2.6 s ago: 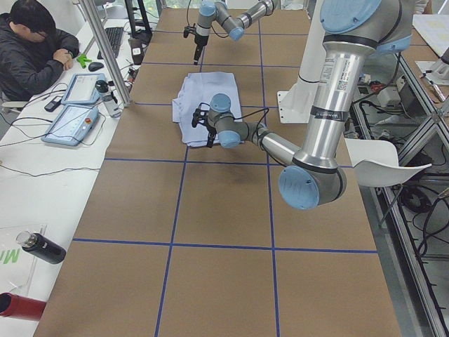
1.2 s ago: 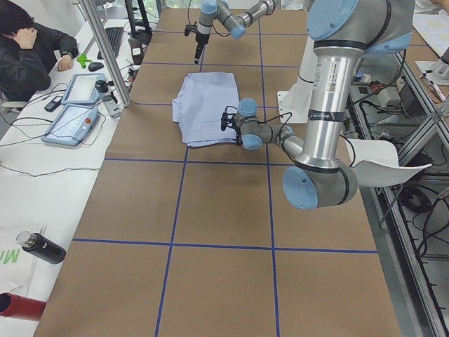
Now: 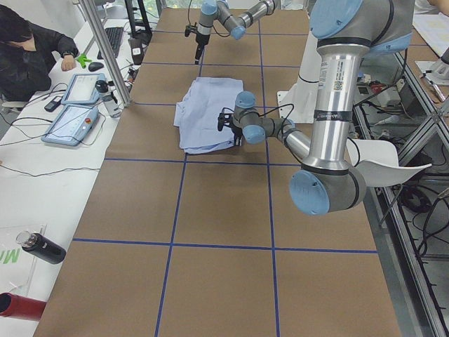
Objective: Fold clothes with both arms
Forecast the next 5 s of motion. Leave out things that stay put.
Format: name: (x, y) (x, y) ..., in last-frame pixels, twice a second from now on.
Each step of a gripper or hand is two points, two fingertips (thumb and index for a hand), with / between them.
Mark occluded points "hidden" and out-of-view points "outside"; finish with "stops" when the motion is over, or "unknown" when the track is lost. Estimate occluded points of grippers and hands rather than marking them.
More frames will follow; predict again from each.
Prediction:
light blue shirt: (209, 114) (202, 118) (195, 121) (188, 124) stops
robot's left gripper: (236, 144)/(236, 144) (190, 155)/(190, 155) (154, 149)/(154, 149) (152, 144)/(158, 137) (162, 140)/(170, 127) (167, 137)/(174, 123) (168, 137)/(175, 123) stops
robot's right gripper: (197, 65)/(200, 57) (197, 65)/(200, 58) (197, 65)/(200, 58) (199, 70)/(203, 63) (209, 83)/(215, 77) (217, 91)/(223, 85) (222, 95)/(227, 89) (223, 96)/(227, 91) (222, 96)/(226, 92) (224, 94)/(224, 94) (225, 92)/(225, 92)

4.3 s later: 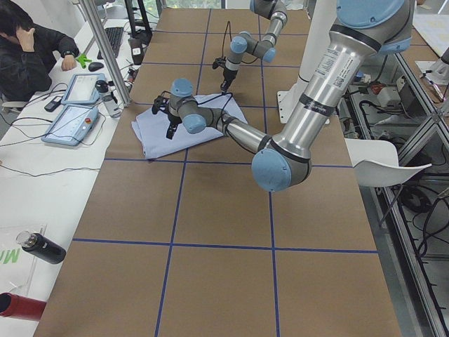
human hand on the left: (34, 29)/(20, 27) (34, 29)/(20, 28) (34, 30)/(20, 28) (35, 30)/(21, 29) (36, 31)/(22, 29) (30, 31)/(18, 28) (20, 29)/(11, 25) (22, 31)/(14, 26) (25, 33)/(16, 28) (35, 37)/(28, 34) (52, 44)/(49, 45)
robot's left gripper: (171, 138)/(177, 124) (171, 138)/(177, 124) (171, 138)/(177, 124) (171, 138)/(177, 124) (171, 138)/(178, 124) (171, 138)/(177, 124) (171, 138)/(177, 124) (171, 137)/(178, 123) (171, 137)/(178, 123) (172, 135)/(179, 121) (192, 124)/(197, 109)
robot's right gripper: (223, 95)/(225, 94) (224, 93)/(224, 93) (225, 92)/(225, 91) (222, 94)/(226, 89) (222, 95)/(226, 90) (224, 96)/(227, 92) (224, 96)/(227, 92) (225, 96)/(227, 94) (226, 95)/(226, 95) (228, 89)/(228, 89) (242, 87)/(242, 87)

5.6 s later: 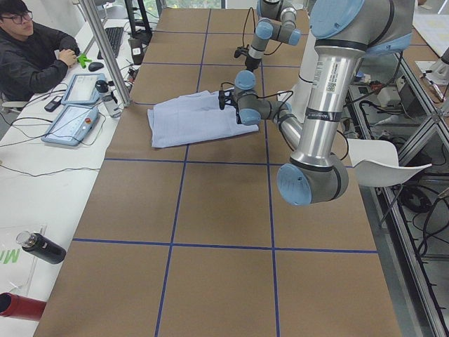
light blue shirt: (202, 118) (202, 118) (202, 118) (202, 118) (202, 118) (202, 118) (202, 118) (206, 115) (210, 112) (214, 110) (217, 109)
robot's left gripper: (238, 122)/(237, 106) (254, 126)/(250, 111) (259, 128)/(254, 115) (262, 129)/(258, 118) (258, 128)/(255, 118) (254, 131)/(251, 121) (255, 133)/(251, 123) (254, 129)/(252, 124) (254, 123)/(254, 122) (261, 107)/(261, 107) (260, 100)/(260, 100)
robot's right gripper: (244, 87)/(244, 87) (242, 86)/(242, 86) (242, 86)/(242, 86) (242, 86)/(242, 86) (242, 86)/(242, 86) (242, 86)/(242, 86) (242, 86)/(242, 86) (242, 86)/(242, 86) (243, 84)/(243, 84) (258, 73)/(258, 72) (261, 68)/(261, 68)

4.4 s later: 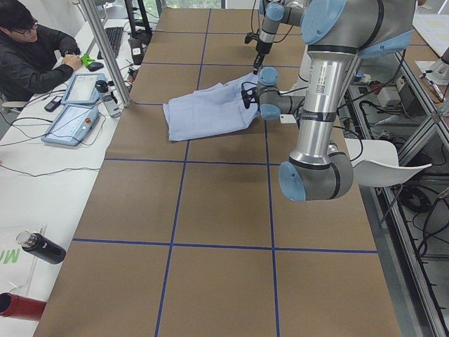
light blue shirt: (213, 110) (217, 109) (214, 110) (211, 110) (207, 111) (201, 111) (196, 112) (192, 111) stops
robot's left gripper: (259, 111)/(259, 110) (263, 100)/(263, 99) (242, 102)/(242, 101) (223, 101)/(223, 101) (210, 107)/(210, 106) (199, 114)/(199, 114) (190, 115)/(190, 115) (181, 115)/(181, 115) (176, 122)/(176, 121) (174, 126)/(177, 113) (182, 126)/(187, 112)
robot's right gripper: (254, 75)/(254, 75) (263, 68)/(263, 68) (248, 69)/(248, 69) (231, 67)/(231, 67) (213, 73)/(213, 73) (202, 80)/(203, 80) (197, 81)/(197, 81) (193, 82)/(193, 82) (189, 86)/(189, 86) (184, 86)/(189, 79) (188, 88)/(193, 79)

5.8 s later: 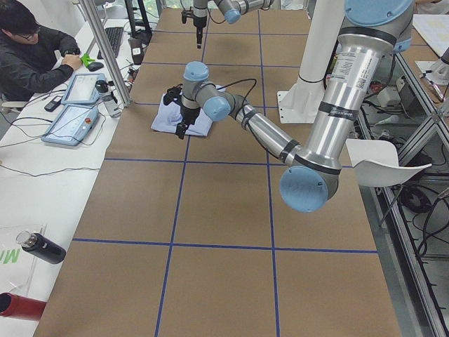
robot's left gripper: (181, 138)/(192, 125) (176, 181)/(190, 165) (184, 218)/(194, 196) (203, 231)/(210, 207) (218, 242)/(222, 216) stops
robot's right gripper: (200, 50)/(200, 41) (210, 21)/(208, 14) (228, 5)/outside (232, 1)/outside stops

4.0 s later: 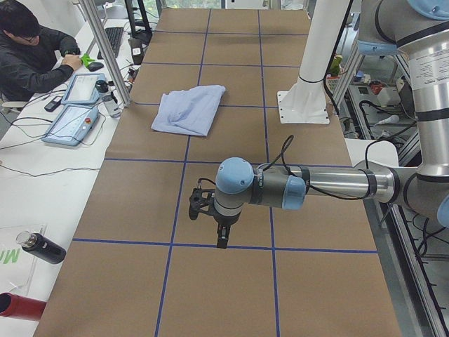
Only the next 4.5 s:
human hand on the right: (67, 54)/(71, 58) (67, 54)/(71, 58) (67, 54)/(71, 58) (67, 54)/(71, 58) (66, 55)/(70, 58) (65, 56)/(69, 60) (63, 57)/(67, 61) (62, 59)/(65, 62) (62, 60)/(64, 64) (62, 60)/(63, 65)

